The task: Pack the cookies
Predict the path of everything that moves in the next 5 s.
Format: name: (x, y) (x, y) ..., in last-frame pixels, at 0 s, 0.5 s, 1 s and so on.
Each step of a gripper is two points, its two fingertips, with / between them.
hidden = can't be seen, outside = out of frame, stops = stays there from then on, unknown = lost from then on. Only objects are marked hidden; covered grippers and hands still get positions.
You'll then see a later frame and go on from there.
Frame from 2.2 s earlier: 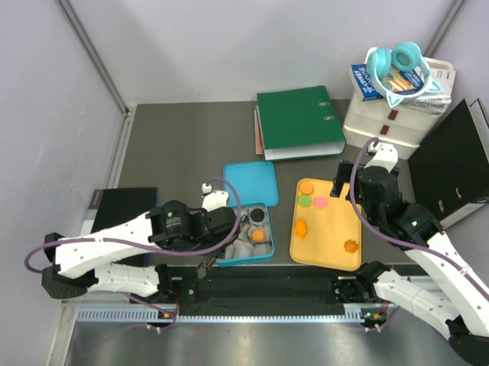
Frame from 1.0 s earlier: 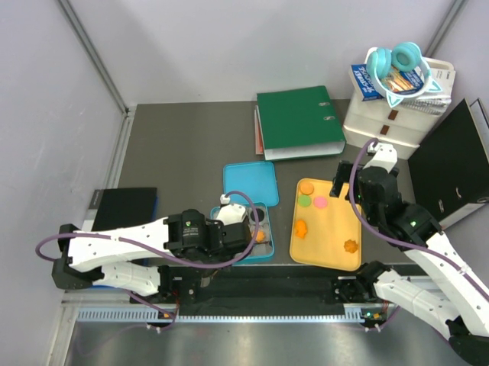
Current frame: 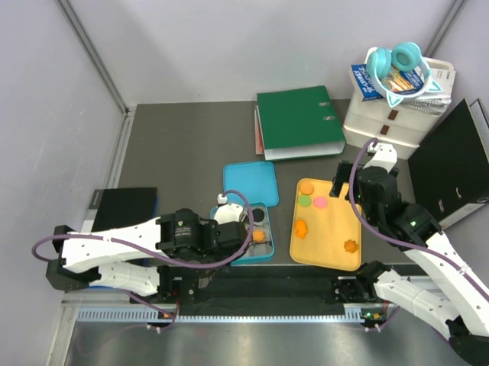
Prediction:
metal tongs: (222, 262) (222, 261) (222, 260) (220, 259) hidden hidden (193, 164) (186, 166) (182, 167) stops
robot's left gripper: (217, 259)/(228, 263) (216, 259)/(228, 263) (215, 258)/(229, 263) (214, 256)/(229, 261) (212, 219)/(222, 220) (193, 176)/(201, 174) (190, 164)/(198, 163) (173, 163)/(195, 156) (208, 167)/(231, 164) (220, 184)/(241, 182) (239, 191)/(256, 194)
robot's right gripper: (335, 179)/(367, 182) (334, 179)/(366, 182) (334, 179)/(366, 182) (334, 179)/(366, 182) (333, 179)/(364, 182) (329, 179)/(360, 182) (328, 181)/(359, 184) (329, 183)/(360, 186) (328, 184)/(358, 186) (330, 185)/(361, 187) (328, 189)/(358, 191)

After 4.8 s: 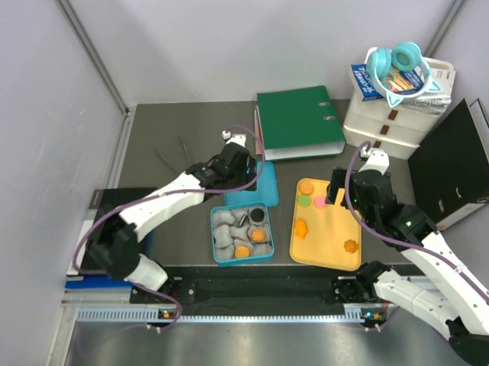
blue tin lid: (251, 184) (251, 184) (251, 184) (251, 184) (250, 182) (246, 172) (248, 159) (254, 163) (264, 177) (274, 174) (276, 176)
robot's left gripper: (232, 181)/(253, 182) (231, 204)/(248, 207) (220, 188)/(236, 189) (218, 192)/(230, 192) (223, 186)/(223, 186) (218, 164)/(218, 164) (224, 153)/(224, 153) (221, 159)/(221, 159) (234, 166)/(234, 166) (243, 164)/(243, 164) (245, 168)/(245, 168)
robot's right gripper: (329, 187)/(360, 190) (326, 190)/(357, 192) (326, 190)/(356, 193) (328, 191)/(358, 193) (331, 190)/(361, 192) (331, 189)/(362, 190) (316, 183)/(345, 184) (306, 180)/(332, 181) (296, 179)/(318, 183) (287, 176)/(303, 181) (287, 175)/(290, 176)

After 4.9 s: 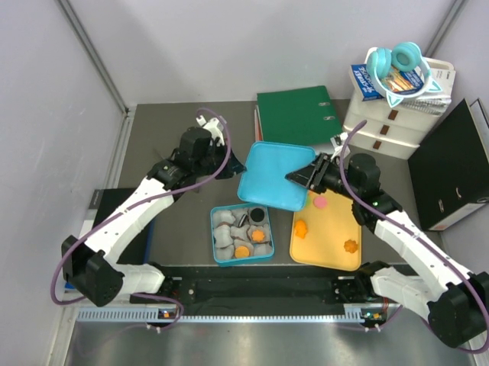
blue tin lid: (276, 175) (279, 180) (289, 166) (303, 163) (286, 172) (281, 173) (280, 172) (276, 161) (261, 135) (241, 137) (230, 176)
robot's left gripper: (245, 168)/(245, 168) (228, 155)/(241, 153) (203, 155)/(227, 144) (225, 156)/(244, 144) (249, 163)/(263, 150) (258, 167)/(268, 156) (262, 166)/(264, 163) (263, 163)/(264, 162) (247, 121)/(248, 119) (224, 131)/(225, 130) (216, 170)/(218, 169)
robot's right gripper: (287, 175)/(290, 177) (289, 181)/(290, 182) (293, 164)/(295, 163) (308, 167)/(309, 166) (285, 177)/(285, 176) (281, 178)/(282, 177) (281, 177)/(281, 176) (280, 185)/(290, 169) (298, 197)/(316, 178) (324, 175)/(355, 169) (305, 174)/(332, 175)

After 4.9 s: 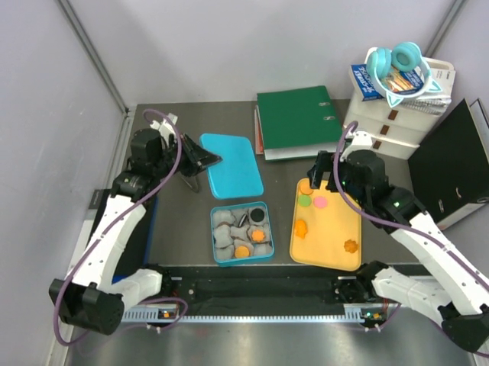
blue tin lid: (231, 166) (224, 205) (232, 218) (236, 225) (239, 231) (239, 232) (239, 229) (235, 244) (232, 252) stops
robot's left gripper: (219, 159)/(220, 158) (213, 196)/(215, 195) (220, 211)/(221, 210) (221, 220)/(222, 219) (223, 227)/(224, 226) (219, 228)/(223, 225) (212, 218)/(222, 212) (195, 225)/(210, 220) (191, 229)/(205, 224) (194, 226)/(201, 223) (191, 226)/(193, 225)
robot's right gripper: (310, 172)/(338, 172) (299, 182)/(323, 185) (296, 193)/(320, 195) (295, 195)/(319, 197) (294, 200)/(317, 201) (294, 201)/(317, 203) (293, 202)/(316, 203) (292, 201)/(315, 202) (288, 203)/(310, 203) (272, 219)/(275, 218) (259, 227)/(259, 227)

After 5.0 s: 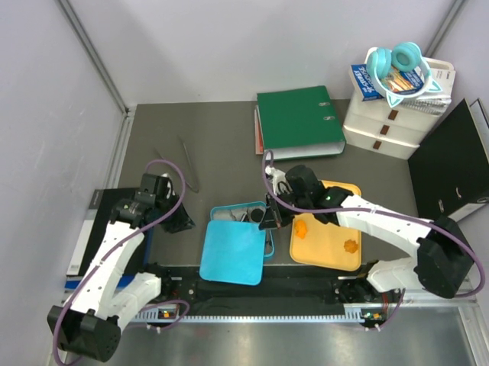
blue tin lid: (232, 252) (232, 252) (232, 252) (232, 251) (233, 250) (235, 249) (235, 249) (235, 246) (236, 238) stops
robot's left gripper: (191, 226)/(193, 225) (193, 227)/(195, 225) (195, 226)/(197, 224) (197, 225)/(199, 224) (196, 217)/(199, 215) (196, 216)/(199, 214) (197, 217)/(199, 215) (198, 219)/(200, 218) (198, 221)/(200, 219) (198, 225)/(201, 223) (201, 232)/(203, 230)
robot's right gripper: (259, 227)/(259, 227) (254, 233)/(254, 233) (251, 230)/(251, 230) (250, 226)/(250, 226) (250, 220)/(250, 220) (238, 239)/(238, 239) (240, 250)/(240, 250) (242, 240)/(242, 240) (247, 224)/(247, 224) (246, 215)/(246, 215) (241, 233)/(241, 233)

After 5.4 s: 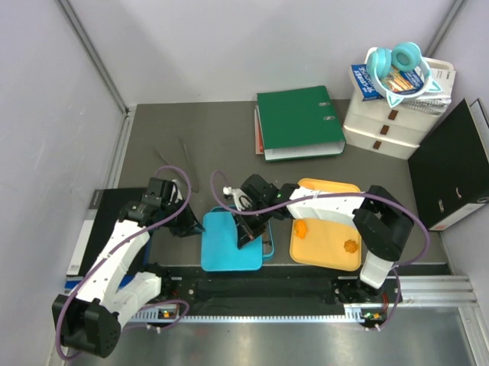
blue tin lid: (231, 241) (232, 240) (238, 233) stops
robot's left gripper: (201, 231)/(203, 230) (201, 231)/(204, 229) (202, 234)/(205, 233) (203, 234)/(205, 233) (200, 215)/(203, 213) (216, 234)/(218, 232) (215, 231)/(217, 230) (218, 220)/(220, 219) (218, 204)/(223, 201) (194, 206)/(197, 203) (198, 235)/(198, 234)
robot's right gripper: (238, 247)/(238, 247) (239, 245)/(239, 245) (245, 231)/(246, 231) (253, 229)/(253, 229) (252, 229)/(252, 229) (250, 230)/(253, 229) (249, 228)/(253, 226) (243, 223)/(246, 221) (247, 214)/(251, 212) (263, 211)/(265, 209) (282, 212)/(282, 212)

